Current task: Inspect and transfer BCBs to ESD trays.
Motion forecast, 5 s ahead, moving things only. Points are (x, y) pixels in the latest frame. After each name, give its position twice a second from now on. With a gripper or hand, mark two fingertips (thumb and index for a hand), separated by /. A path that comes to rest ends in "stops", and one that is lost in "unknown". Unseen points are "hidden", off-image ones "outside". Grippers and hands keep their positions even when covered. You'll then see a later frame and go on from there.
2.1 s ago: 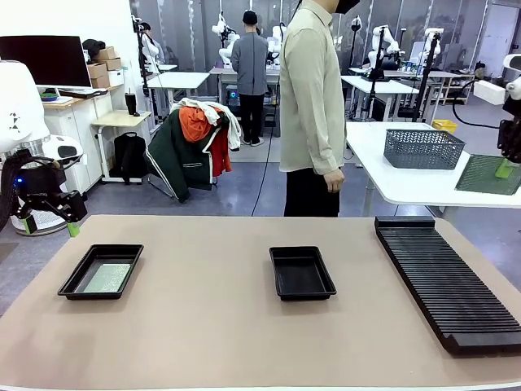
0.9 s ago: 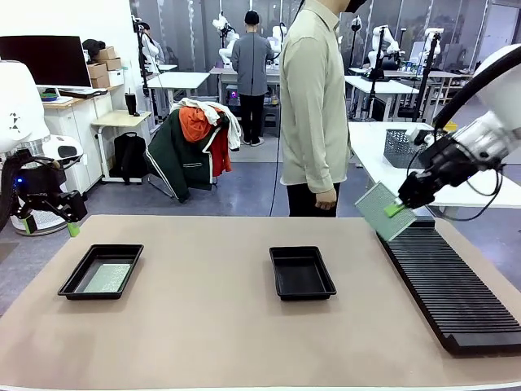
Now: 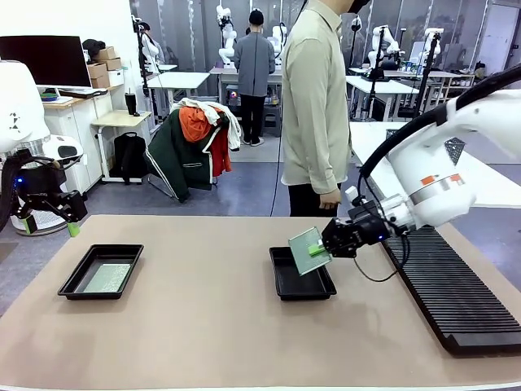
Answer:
green circuit board: (310, 251) (304, 257) (297, 262) (293, 266) (294, 268) (295, 271) (297, 274) stops
human hand: (340, 201)/(335, 206) (341, 196)/(336, 201) (342, 191)/(337, 196) (341, 187)/(337, 192) (340, 185)/(336, 189) (342, 186)/(337, 191) (343, 189)/(338, 194) (344, 193)/(339, 198) (342, 200)/(337, 205) (348, 198)/(344, 203) (349, 198)/(344, 203)
robot's right gripper: (312, 253)/(311, 252) (294, 262)/(294, 262) (292, 267)/(292, 267) (292, 271)/(291, 270) (293, 271)/(292, 270) (296, 274)/(291, 269) (307, 272)/(292, 262) (333, 264)/(304, 253) (358, 246)/(323, 239) (364, 241)/(329, 236) (364, 242)/(329, 236)

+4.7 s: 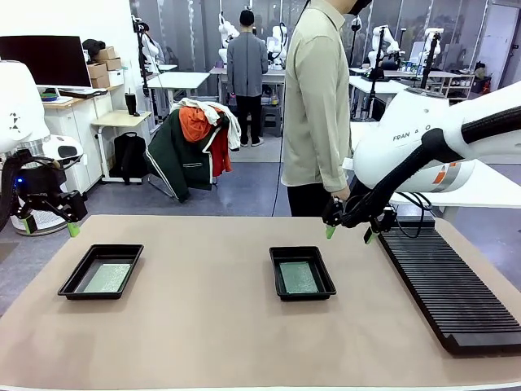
human hand: (349, 199)/(344, 204) (349, 198)/(344, 203) (349, 194)/(344, 200) (348, 191)/(343, 196) (344, 193)/(339, 199) (347, 195)/(342, 201) (351, 198)/(347, 205) (353, 201)/(348, 209) (351, 206)/(344, 215) (354, 186)/(347, 204) (344, 189)/(339, 194)
robot's left gripper: (73, 235)/(34, 232) (73, 235)/(34, 232) (73, 235)/(34, 232) (73, 235)/(34, 232) (108, 232)/(69, 228) (177, 244)/(138, 241) (231, 245)/(193, 246) (269, 253)/(232, 254) (287, 261)/(252, 261) (293, 267)/(260, 267) (291, 270)/(258, 271)
robot's right gripper: (364, 242)/(329, 236) (364, 242)/(329, 236) (364, 242)/(329, 236) (364, 242)/(329, 236) (375, 239)/(341, 229) (397, 242)/(368, 227) (414, 248)/(387, 233) stops

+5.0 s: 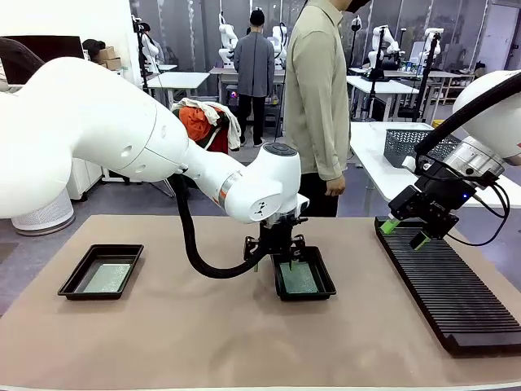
green circuit board: (298, 277) (298, 277) (298, 277) (298, 278) (297, 279) (296, 278) (291, 273) (277, 267) (249, 263) (220, 263) (193, 264)
black ESD tray: (302, 273) (302, 273) (302, 273) (302, 274) (301, 275) (299, 274) (293, 269) (277, 263) (248, 259) (218, 259) (190, 260)
human hand: (344, 189)/(339, 194) (350, 187)/(345, 192) (351, 189)/(345, 196) (350, 190)/(344, 197) (345, 190)/(340, 196) (345, 189)/(340, 196) (348, 189)/(343, 196) (348, 193)/(344, 202) (347, 195)/(343, 203) stops
robot's left gripper: (291, 270)/(258, 271) (289, 272)/(260, 272) (285, 273)/(266, 274) (279, 274)/(271, 274) (276, 274)/(275, 274) (277, 271)/(276, 271) (272, 267)/(270, 267) (259, 258)/(258, 259) (231, 255)/(230, 256) (194, 255)/(193, 255) (170, 256)/(169, 256)

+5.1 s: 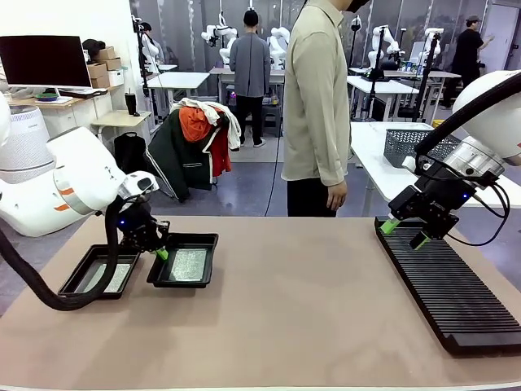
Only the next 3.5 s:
green circuit board: (188, 265) (178, 273) (174, 276) stops
black ESD tray: (185, 261) (174, 269) (170, 272) stops
robot's left gripper: (166, 257)/(165, 258) (155, 266)/(153, 266) (152, 270)/(151, 270) (153, 270)/(151, 271) (159, 266)/(147, 269) (160, 251)/(136, 254) (150, 244)/(113, 242) (151, 240)/(113, 237)

